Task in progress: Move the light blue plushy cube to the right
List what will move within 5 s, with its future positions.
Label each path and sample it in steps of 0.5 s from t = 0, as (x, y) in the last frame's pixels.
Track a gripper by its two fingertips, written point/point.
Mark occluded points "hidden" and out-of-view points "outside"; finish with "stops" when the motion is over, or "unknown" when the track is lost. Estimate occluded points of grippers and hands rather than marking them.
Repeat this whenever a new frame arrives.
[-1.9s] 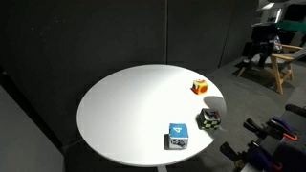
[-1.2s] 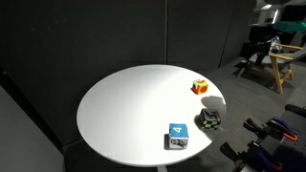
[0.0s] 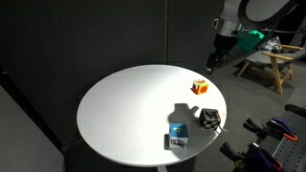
gripper: (219, 68)/(209, 75) (205, 77)/(199, 87) (199, 91)/(196, 105) (197, 103)/(198, 119) (197, 106)/(200, 123) (197, 106)/(200, 123) (190, 108)/(192, 125) (182, 112)/(184, 128) (177, 117)/(179, 134) (177, 119)/(179, 135) (178, 121)/(180, 137)

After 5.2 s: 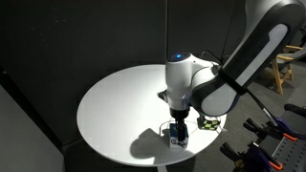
light blue plush cube: (178, 136) (178, 136) (177, 136) (176, 128) (180, 116) (187, 104) (195, 92) (202, 83) (204, 82) (207, 81) (207, 80)
gripper: (179, 122)/(181, 138) (180, 124)/(182, 140) (179, 128)/(180, 135) (178, 122)/(177, 125) (183, 112)/(181, 114) (190, 96)/(188, 97) (199, 84)/(197, 85) (207, 79)/(204, 79) (210, 77)/(207, 78) stops

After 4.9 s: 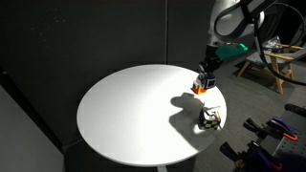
light blue plush cube: (207, 81) (209, 77) (211, 81) (213, 85) (214, 88) (214, 90) (214, 91) (215, 93) (216, 96) stops
gripper: (210, 77)/(207, 78) (212, 74)/(210, 74) (215, 78)/(212, 78) (215, 83)/(212, 84) (215, 85)/(213, 86) (216, 86)/(214, 87) (220, 85)/(209, 86) (222, 84)/(208, 85) (220, 80)/(206, 81) (218, 75)/(205, 78) (221, 75)/(208, 79)

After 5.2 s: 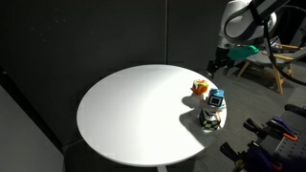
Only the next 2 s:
gripper: (224, 75)/(212, 79) (232, 73)/(219, 77) (237, 69)/(226, 74) (245, 64)/(234, 69) (249, 62)/(238, 68)

